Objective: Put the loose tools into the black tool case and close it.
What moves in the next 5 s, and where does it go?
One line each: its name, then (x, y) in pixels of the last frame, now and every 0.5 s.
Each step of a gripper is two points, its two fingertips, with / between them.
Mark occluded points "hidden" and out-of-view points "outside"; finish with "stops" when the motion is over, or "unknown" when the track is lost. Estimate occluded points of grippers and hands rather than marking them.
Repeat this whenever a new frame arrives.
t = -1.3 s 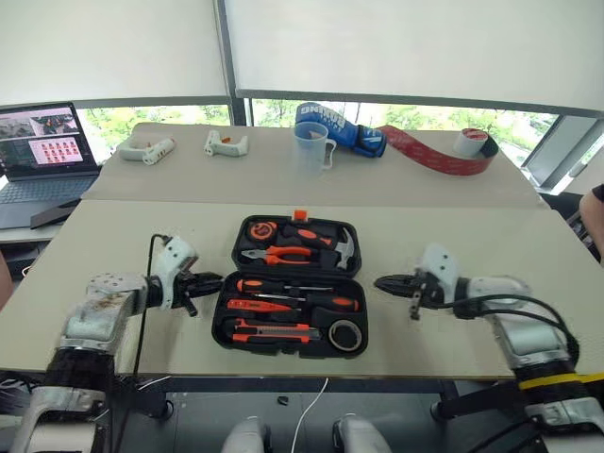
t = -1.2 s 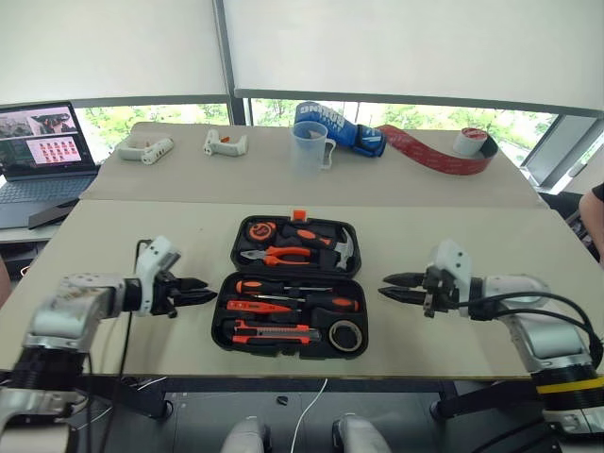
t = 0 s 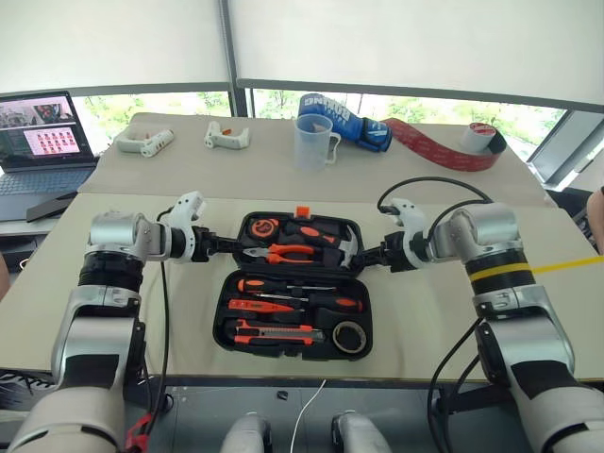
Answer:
black tool case with orange latch: (294, 286) (291, 293) (287, 302) (285, 311) (285, 313) (286, 309) (287, 287) (287, 273) stops
left gripper: (243, 244)/(243, 248) (233, 255)/(232, 262) (219, 269)/(218, 280) (194, 274)/(204, 292) (217, 239)/(224, 248) (232, 247)/(232, 250) (231, 263)/(231, 267) (258, 257)/(258, 261) (305, 260)/(304, 264) (309, 267)/(308, 271) (307, 266)/(306, 270)
right gripper: (351, 258)/(352, 261) (356, 265)/(356, 271) (360, 275)/(360, 284) (380, 283)/(375, 299) (377, 340)/(373, 349) (346, 356)/(346, 359) (336, 306)/(336, 309) (357, 293)/(357, 296) (369, 318)/(369, 321) (338, 304)/(338, 307) (330, 305)/(330, 307)

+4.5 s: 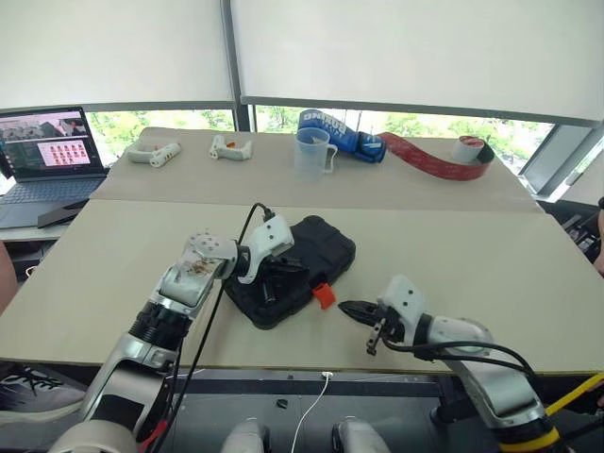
left gripper: (309, 267)/(308, 271) (307, 266)/(306, 270) (305, 266)/(304, 269) (303, 265)/(302, 269) (300, 265)/(299, 269) stops
right gripper: (338, 304)/(338, 307) (330, 305)/(330, 307) (331, 308)/(331, 311) (332, 300)/(332, 303) (326, 295)/(326, 297) (321, 296)/(321, 299) (321, 287)/(321, 290) (323, 275)/(323, 278) (317, 286)/(317, 289) (311, 296)/(311, 299) (313, 297)/(313, 300)

